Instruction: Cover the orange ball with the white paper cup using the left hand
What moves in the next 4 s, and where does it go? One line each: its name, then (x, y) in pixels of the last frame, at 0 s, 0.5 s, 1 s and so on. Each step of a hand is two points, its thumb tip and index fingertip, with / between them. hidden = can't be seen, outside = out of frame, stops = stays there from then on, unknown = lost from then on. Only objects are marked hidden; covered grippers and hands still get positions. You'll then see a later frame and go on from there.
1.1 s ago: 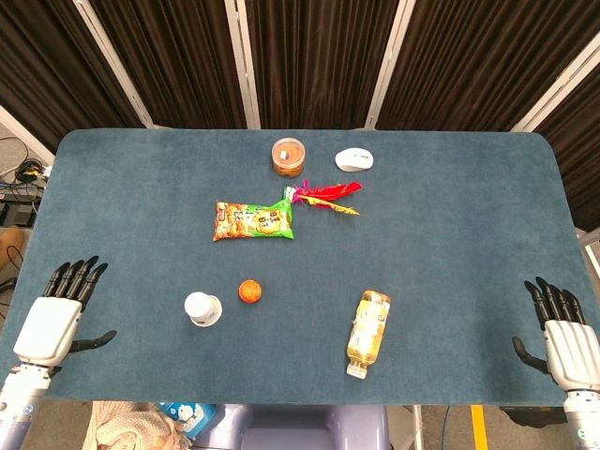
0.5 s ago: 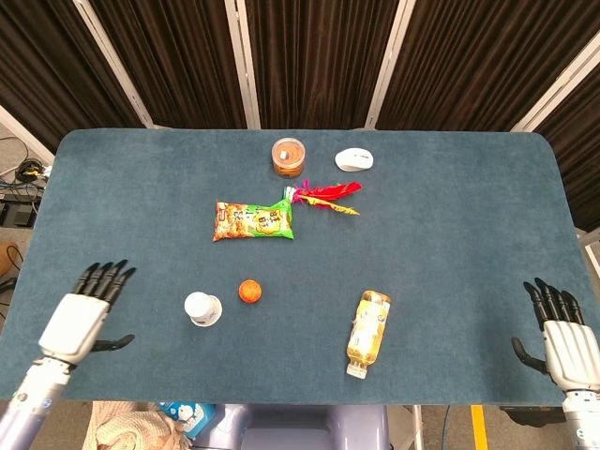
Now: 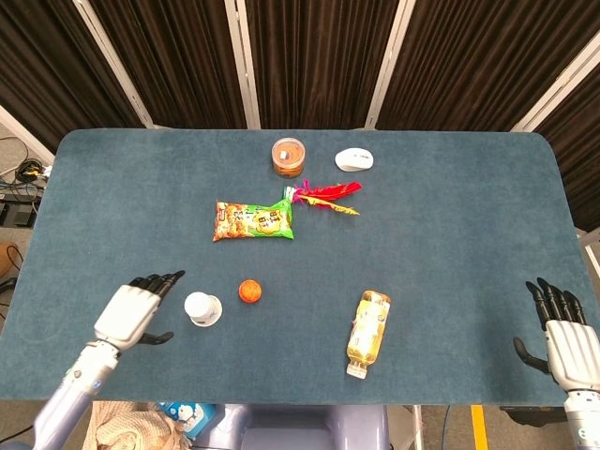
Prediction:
white paper cup: (202, 308) (202, 308) (206, 308) (224, 296) (243, 288) (249, 289) stops
left robot hand: (172, 334)/(184, 272) (196, 324)/(203, 282) (206, 320)/(209, 287) (224, 308)/(226, 277) (240, 301)/(244, 267) (236, 304)/(244, 258) (192, 309)/(199, 247) (124, 321)/(121, 255) (97, 333)/(89, 265)

